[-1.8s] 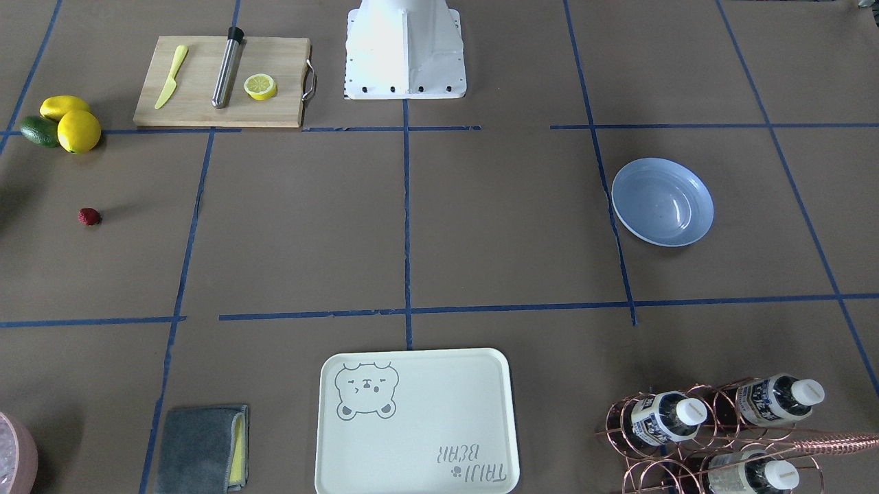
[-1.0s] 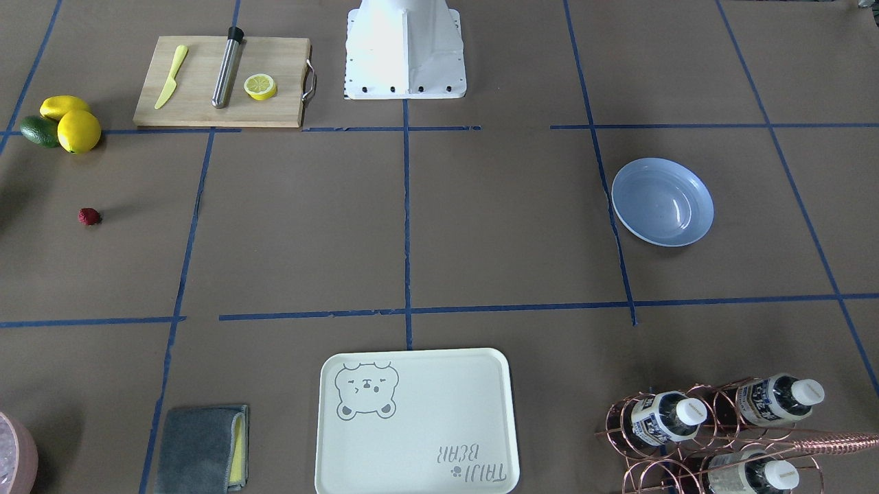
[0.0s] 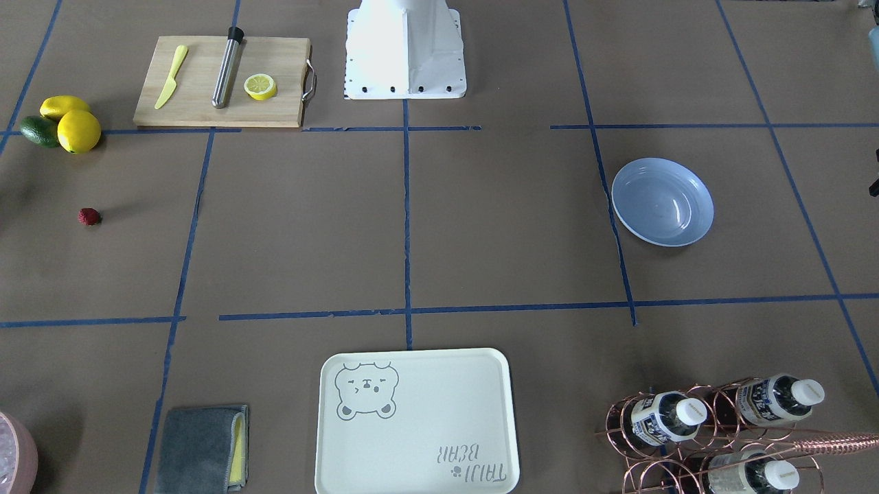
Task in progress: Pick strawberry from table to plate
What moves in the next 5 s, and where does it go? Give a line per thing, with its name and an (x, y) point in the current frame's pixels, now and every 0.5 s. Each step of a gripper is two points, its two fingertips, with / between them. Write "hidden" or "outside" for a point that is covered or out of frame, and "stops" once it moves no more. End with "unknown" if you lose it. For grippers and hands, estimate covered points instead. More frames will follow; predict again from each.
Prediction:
light blue plate: (662, 202) (662, 202) (659, 201) (648, 199) (637, 196) (583, 200) (497, 210) (421, 216) (414, 212) (410, 209) (407, 207)
robot's left gripper: outside (876, 234)/(817, 204) (775, 215)/(735, 199) (725, 214)/(705, 209) (700, 209)/(696, 208) (649, 215)/(647, 215) (551, 241)/(549, 240) (476, 223)/(474, 222) (462, 215)/(459, 215) (495, 222)/(465, 213) (674, 249)/(618, 228)

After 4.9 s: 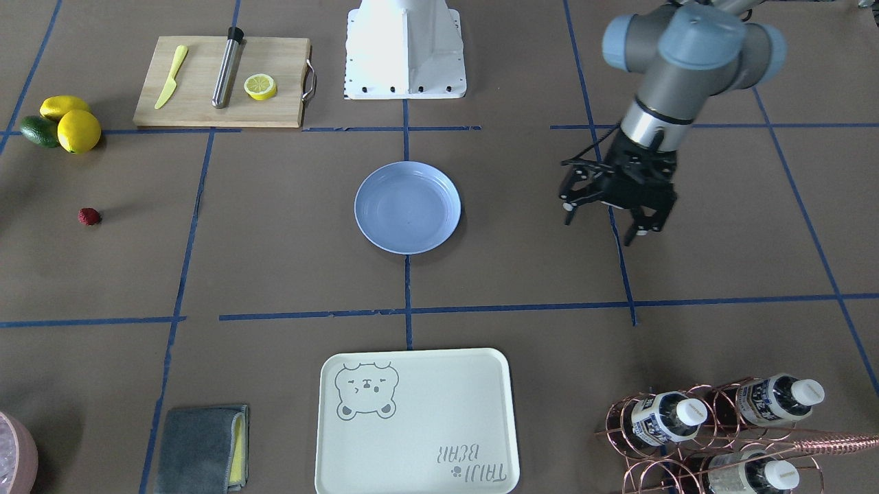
red strawberry: (89, 217) (89, 217) (89, 217) (89, 217) (89, 217) (89, 217) (89, 217) (126, 218) (201, 221) (274, 223) (332, 217)
robot's left gripper: (619, 242)/(566, 222) outside/(831, 234) outside outside stops
robot's right gripper: outside outside outside (39, 179)/outside (97, 211)/(45, 226) (111, 210)/(62, 224) (111, 213)/(65, 224) (104, 219)/(84, 224) (147, 228)/(130, 233) (290, 228)/(273, 231) (392, 221)/(376, 223)

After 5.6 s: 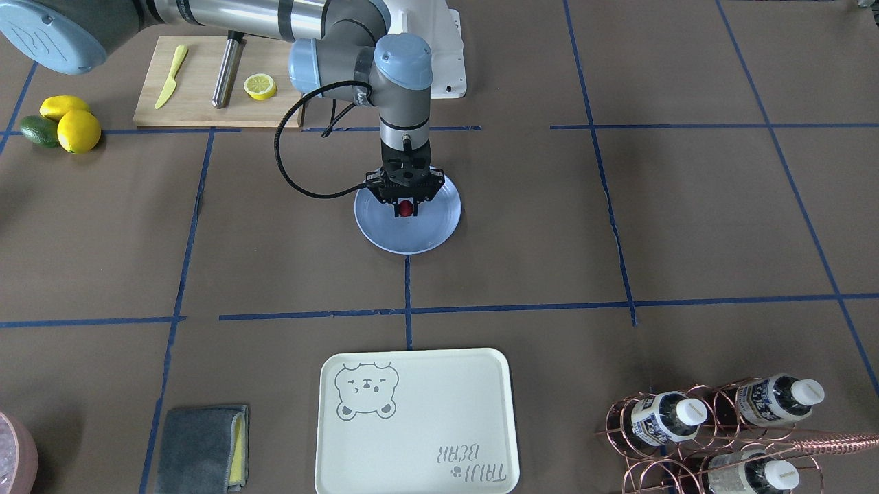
robot's right gripper: (414, 216)/(399, 217) (412, 214)/(397, 215) (427, 209)/(389, 212) (368, 226)/(315, 232) (188, 250)/(124, 266) outside outside outside outside stops

